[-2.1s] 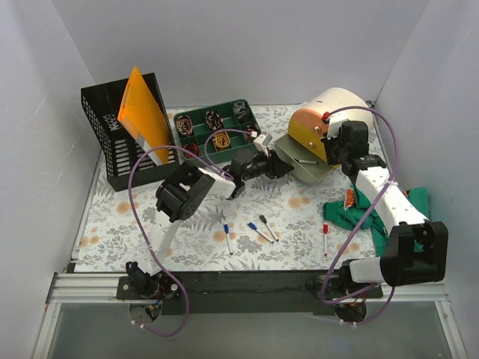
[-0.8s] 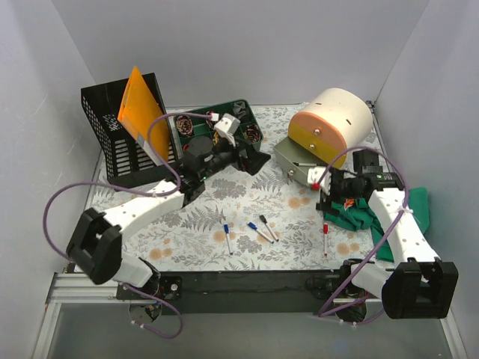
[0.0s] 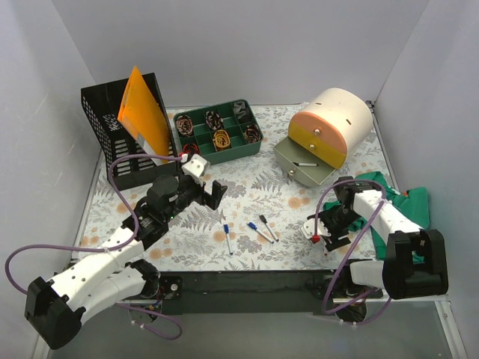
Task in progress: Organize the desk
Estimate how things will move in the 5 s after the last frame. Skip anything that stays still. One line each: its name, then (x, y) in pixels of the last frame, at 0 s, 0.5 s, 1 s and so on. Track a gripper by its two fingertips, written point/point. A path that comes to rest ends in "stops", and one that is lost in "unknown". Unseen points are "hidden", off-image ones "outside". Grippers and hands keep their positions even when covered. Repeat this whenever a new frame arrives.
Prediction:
red-capped marker: (326, 239) (325, 239) (317, 233) (298, 205) hidden (303, 162) hidden hidden hidden hidden hidden
robot's left gripper: (204, 170)/(227, 186) (203, 170)/(227, 186) (203, 170)/(227, 186) (203, 170)/(226, 186) (203, 171)/(226, 187) (203, 172)/(226, 188) (208, 176)/(230, 191) (223, 201)/(236, 202) (223, 236)/(235, 231) (223, 234)/(228, 232) (224, 230)/(226, 230)
robot's right gripper: (329, 248)/(317, 230) (329, 243)/(321, 232) (318, 238)/(316, 235) (297, 215)/(297, 215) (299, 171)/(299, 171) (304, 163)/(308, 159) (290, 172)/(295, 163) (287, 184)/(292, 173) (287, 185)/(291, 173) (288, 184)/(292, 172) (289, 182)/(294, 171)

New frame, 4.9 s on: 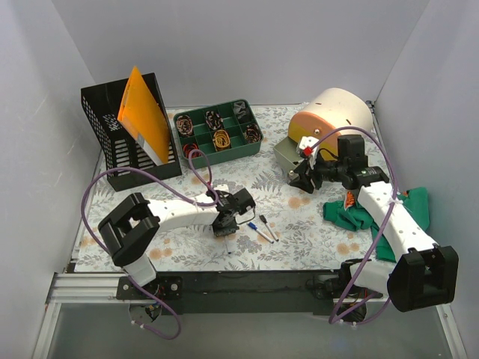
blue-capped marker: (226, 239) (240, 213) (264, 172) (284, 148) (298, 160) stops
black-capped marker: (269, 228) (269, 228) (269, 228) (269, 228) (269, 228) (269, 228) (269, 228) (269, 228) (274, 223) (277, 209) (279, 191)
robot's left gripper: (223, 232)/(226, 231) (236, 205)/(239, 204) (263, 144)/(265, 143) (280, 139)/(281, 138) (290, 146)/(298, 138) (240, 141)/(260, 139) (200, 163)/(225, 171) (194, 161)/(221, 170) stops
robot's right gripper: (289, 183)/(294, 171) (292, 182)/(297, 170) (305, 175)/(312, 163) (314, 169)/(322, 157) (315, 169)/(324, 157) (295, 189)/(301, 175) (259, 221)/(267, 204) (264, 223)/(272, 214) (268, 220)/(271, 217) (272, 209)/(273, 208) (287, 156)/(288, 155)

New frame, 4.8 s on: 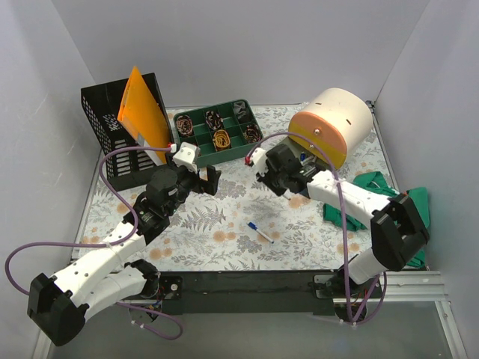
black-capped marker: (279, 191) hidden hidden hidden (305, 161) stops
robot's left gripper: (194, 161)/(220, 170) (195, 162)/(221, 171) (199, 163)/(225, 174) (218, 174)/(238, 192) (228, 185)/(244, 203) (234, 190)/(247, 210) (233, 192)/(247, 209) (223, 180)/(241, 197) (199, 161)/(224, 174) (191, 159)/(218, 170) (190, 159)/(217, 170)
robot's right gripper: (272, 187)/(273, 185) (299, 146)/(300, 145) (299, 153)/(306, 146) (291, 177)/(298, 164) (297, 183)/(303, 166) (298, 191)/(308, 168) (297, 196)/(305, 173) (275, 224)/(275, 200) (268, 237)/(269, 212) (261, 241)/(263, 221) (263, 228)/(264, 227)

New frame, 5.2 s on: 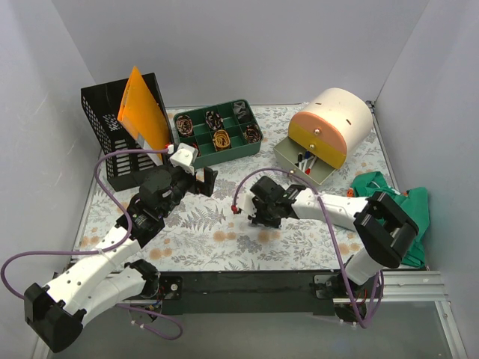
blue-capped marker: hidden (275, 192) (290, 175) (303, 161) hidden hidden hidden hidden hidden hidden hidden
grey-green drawer: (305, 162) (305, 162) (305, 162) (305, 162) (305, 162) (305, 162) (308, 159) (314, 156) hidden (320, 153) (320, 153)
robot's left gripper: (190, 159)/(217, 170) (191, 159)/(218, 171) (193, 160)/(220, 172) (195, 160)/(221, 173) (195, 160)/(221, 173) (194, 163)/(220, 175) (195, 163)/(220, 175) (196, 163)/(222, 176) (196, 163)/(222, 176) (194, 162)/(219, 171) (175, 147)/(199, 146)
robot's right gripper: (266, 223)/(266, 223) (286, 163)/(286, 163) (304, 154)/(305, 154) (304, 157)/(308, 152) (293, 168)/(303, 153) (287, 188)/(297, 166) (287, 186)/(287, 186) (306, 175)/(309, 173) (311, 166)/(319, 158) (308, 159)/(328, 140) (337, 142)/(366, 134)

